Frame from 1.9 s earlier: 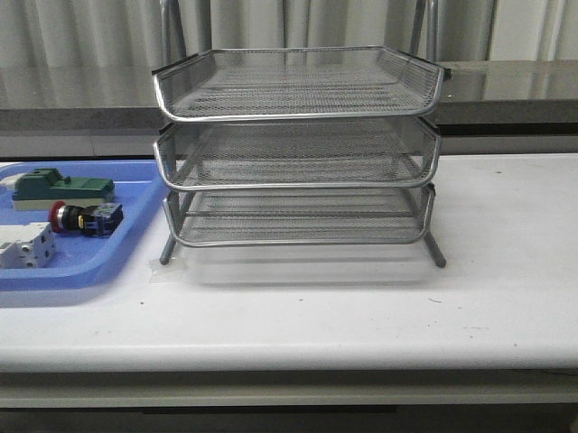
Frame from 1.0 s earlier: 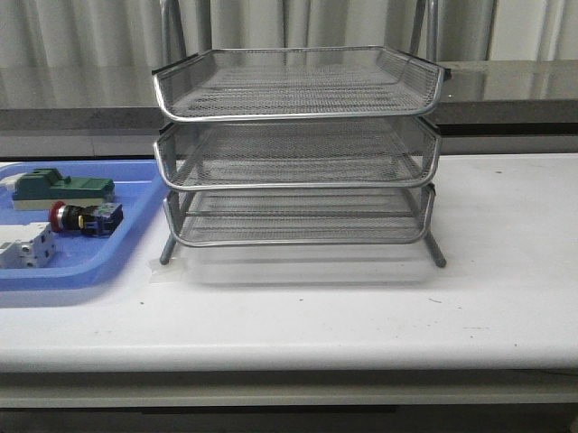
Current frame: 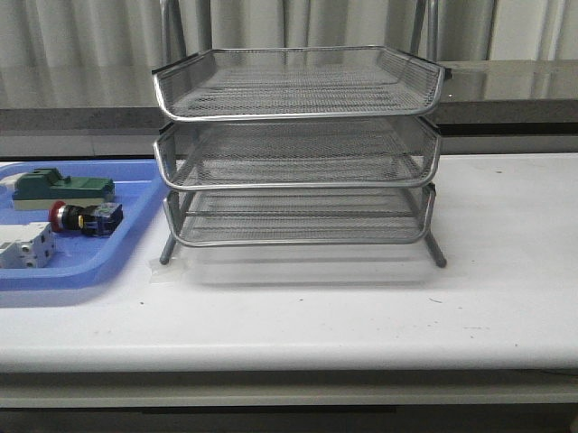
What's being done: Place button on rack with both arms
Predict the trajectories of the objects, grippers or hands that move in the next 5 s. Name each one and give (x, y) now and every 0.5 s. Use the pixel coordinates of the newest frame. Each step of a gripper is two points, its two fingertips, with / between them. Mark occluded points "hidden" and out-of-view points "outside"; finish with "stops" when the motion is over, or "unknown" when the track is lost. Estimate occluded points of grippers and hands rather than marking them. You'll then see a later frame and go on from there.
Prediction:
silver mesh tray: (298, 153) (298, 153) (298, 153) (298, 153) (298, 153) (296, 156) (298, 179) (298, 191) stops
robot's right gripper: outside outside (465, 126)/(505, 166) (404, 157)/(435, 193) (390, 178)/(410, 201) (394, 185)/(404, 198) (416, 236)/(428, 251) (434, 256)/(456, 282) (444, 242)/(496, 281) (574, 257)/outside outside

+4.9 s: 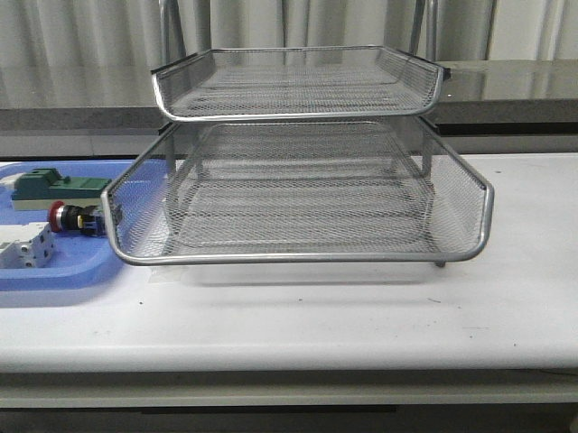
robot's left gripper: outside outside outside outside outside outside outside outside outside/(9, 86) (15, 87)/(50, 106) (70, 155)/(80, 178)

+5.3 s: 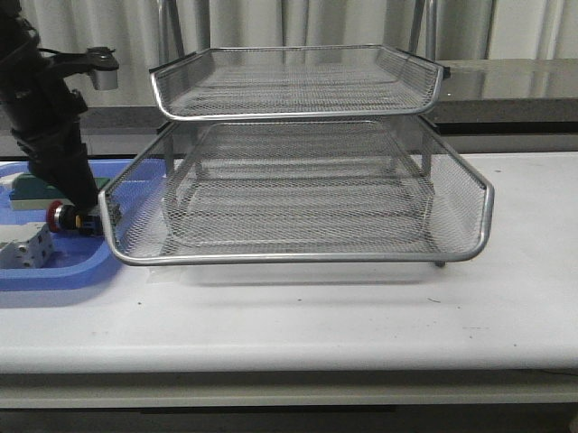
red-capped push button: (86, 219) (86, 219) (86, 219) (76, 187) (52, 111) (58, 32) (119, 47) (197, 118) (276, 188) (290, 194) (290, 194)
robot's left gripper: (87, 184)/(94, 208) (97, 211)/(104, 236) (100, 224)/(106, 246) (100, 205)/(103, 218) (76, 121)/(78, 133) (64, 19)/(67, 29) (200, 52)/(200, 63) (305, 151)/(310, 168) (312, 170)/(319, 196) (309, 158)/(320, 184) outside/(225, 9)

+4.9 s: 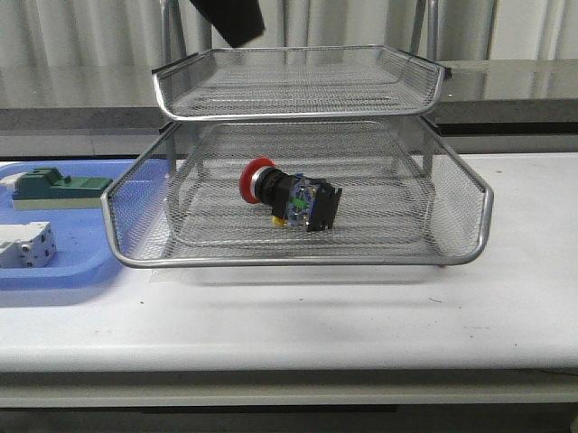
robot's left gripper: (243, 20)/(260, 43) outside outside outside outside outside stops
robot's right gripper: outside outside outside outside outside outside outside outside outside (455, 319)/(455, 319) (370, 331)/(370, 331)

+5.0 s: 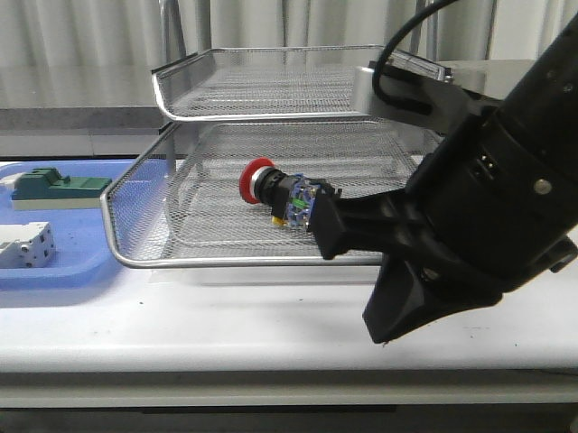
red-capped push button: (290, 194) (292, 169) (293, 145) stops
silver mesh tray: (298, 192) (297, 172) (297, 152) stops
robot's right gripper: (370, 331)/(370, 331) (331, 263)/(331, 263) (338, 204)/(338, 204) (369, 184)/(369, 184) (557, 82)/(557, 82) outside outside outside outside outside outside

